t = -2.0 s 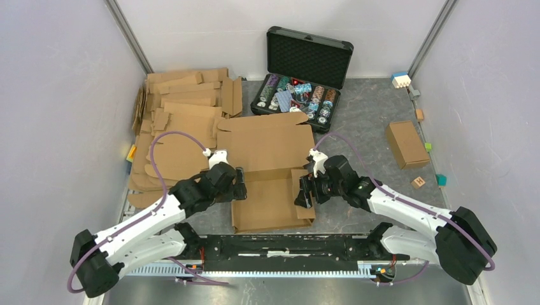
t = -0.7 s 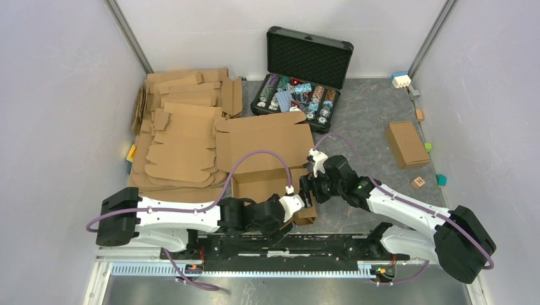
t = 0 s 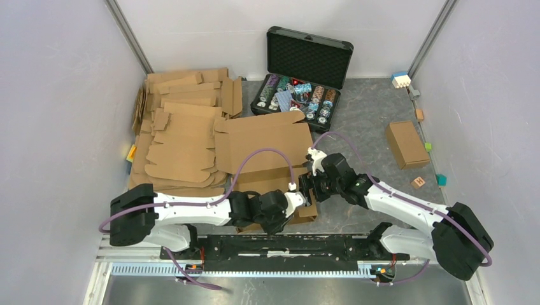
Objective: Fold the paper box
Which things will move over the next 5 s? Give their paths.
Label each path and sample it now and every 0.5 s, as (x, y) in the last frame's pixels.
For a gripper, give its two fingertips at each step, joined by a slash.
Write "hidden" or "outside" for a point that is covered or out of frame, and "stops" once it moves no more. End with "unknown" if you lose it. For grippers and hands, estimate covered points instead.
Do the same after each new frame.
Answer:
brown cardboard box: (266, 169) (267, 167) (267, 165) (267, 164) (268, 163) (269, 163) (270, 162) stops
robot's left gripper: (279, 224)/(282, 229) (283, 221)/(285, 224) (284, 219)/(287, 223) (284, 215)/(288, 221) (262, 191)/(280, 202) (232, 190)/(255, 194) (236, 186)/(257, 188) (243, 177)/(262, 178) (284, 163)/(295, 163) (299, 158)/(305, 157) (299, 162)/(303, 162)
robot's right gripper: (297, 200)/(312, 192) (298, 197)/(313, 190) (304, 193)/(318, 187) (311, 188)/(318, 185) (315, 184)/(319, 182) (310, 186)/(321, 181) (306, 187)/(322, 180) (306, 188)/(321, 180) (308, 188)/(321, 180) (308, 188)/(321, 180) (303, 189)/(321, 179)

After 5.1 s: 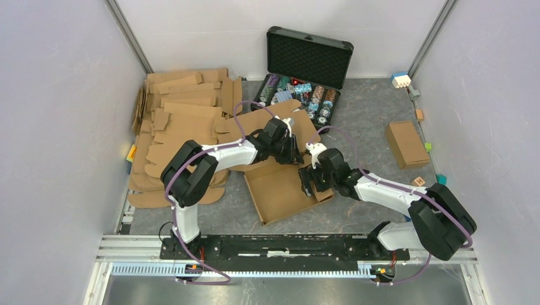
brown cardboard box: (274, 159) (275, 158) (276, 156) (282, 150) (282, 150) (280, 148) (283, 145) (286, 142) (289, 144) (294, 151) (298, 157)
robot's left gripper: (300, 163)/(303, 162) (301, 162)/(304, 162) (301, 163)/(305, 163) (280, 158)/(294, 158) (251, 170)/(266, 170) (251, 172)/(264, 172) (257, 172)/(263, 172) stops
robot's right gripper: (303, 188)/(320, 178) (306, 180)/(322, 174) (314, 172)/(319, 170) (316, 169)/(323, 166) (313, 167)/(325, 163) (320, 161)/(323, 160) (323, 162)/(328, 161) (329, 161)/(329, 161) (329, 161)/(334, 160) (322, 163)/(336, 158) (326, 172)/(338, 169)

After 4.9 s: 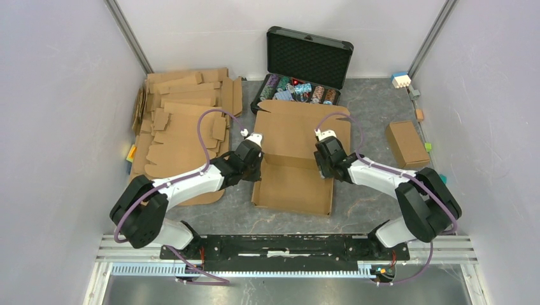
robot's left gripper: (259, 173)/(259, 173) (258, 175)/(263, 175) (252, 171)/(265, 174) (257, 181)/(260, 182) (258, 174)/(263, 175) (247, 167)/(268, 171) (233, 147)/(253, 142) (248, 145)/(254, 143) (259, 138)/(259, 138) (255, 140)/(255, 140) (255, 136)/(255, 136)
robot's right gripper: (326, 170)/(337, 167) (332, 167)/(332, 167) (329, 168)/(330, 168) (328, 171)/(329, 171) (326, 173)/(338, 172) (321, 163)/(344, 160) (335, 132)/(356, 134) (330, 138)/(338, 139) (331, 131)/(331, 131) (332, 136)/(332, 136) (333, 135)/(333, 135)

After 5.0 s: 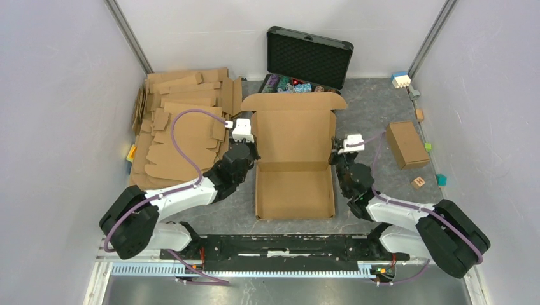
robot's left gripper: (255, 136)/(255, 136) (257, 138)/(257, 138) (260, 137)/(260, 137) (258, 139)/(258, 139) (259, 139)/(259, 139) (256, 138)/(263, 138) (242, 127)/(255, 126) (250, 131)/(253, 131) (253, 121)/(253, 121) (251, 126)/(251, 126) (252, 139)/(252, 139)
robot's right gripper: (334, 136)/(334, 136) (324, 136)/(329, 135) (319, 141)/(331, 138) (334, 117)/(358, 115) (333, 117)/(347, 116) (336, 115)/(336, 115) (335, 112)/(335, 112) (334, 111)/(334, 111) (332, 112)/(332, 112) (330, 120)/(330, 120) (333, 133)/(333, 133)

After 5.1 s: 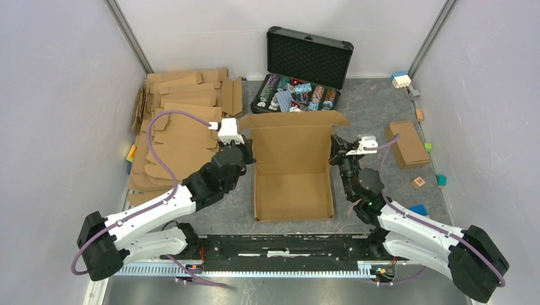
brown cardboard box: (294, 164) (293, 168) (294, 171) (295, 173) (296, 174) (297, 176) (297, 179) (298, 180) (297, 186) (297, 191) (297, 193)
robot's left gripper: (252, 139)/(252, 139) (253, 142)/(253, 142) (253, 147)/(253, 147) (255, 152)/(255, 152) (253, 163)/(253, 163) (255, 167)/(255, 167) (256, 167)/(256, 167) (257, 168)/(257, 168) (257, 168)/(257, 168) (258, 175)/(259, 175) (247, 183)/(264, 188)
robot's right gripper: (332, 134)/(332, 134) (333, 139)/(333, 139) (336, 142)/(336, 142) (334, 146)/(334, 146) (330, 155)/(330, 155) (315, 163)/(337, 159) (317, 173)/(340, 159) (303, 166)/(321, 141) (295, 165)/(300, 153) (297, 171)/(297, 169) (299, 181)/(299, 180)

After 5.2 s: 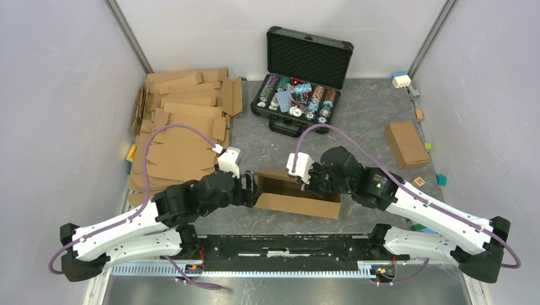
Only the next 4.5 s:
brown cardboard box: (297, 194) (296, 190) (301, 187) (306, 184) stops
robot's left gripper: (243, 184)/(261, 189) (257, 199)/(257, 199) (264, 192)/(264, 192) (268, 190)/(268, 190) (254, 198)/(254, 198) (260, 188)/(260, 188) (263, 185)/(269, 186) (264, 183)/(272, 183) (267, 181)/(275, 181) (273, 179)/(275, 179)
robot's right gripper: (299, 181)/(299, 181) (298, 179)/(298, 179) (296, 186)/(298, 179) (299, 201)/(303, 187) (303, 216)/(307, 198) (299, 210)/(306, 192) (301, 207)/(308, 195) (318, 180)/(340, 170) (334, 185)/(354, 186) (334, 185)/(344, 187)

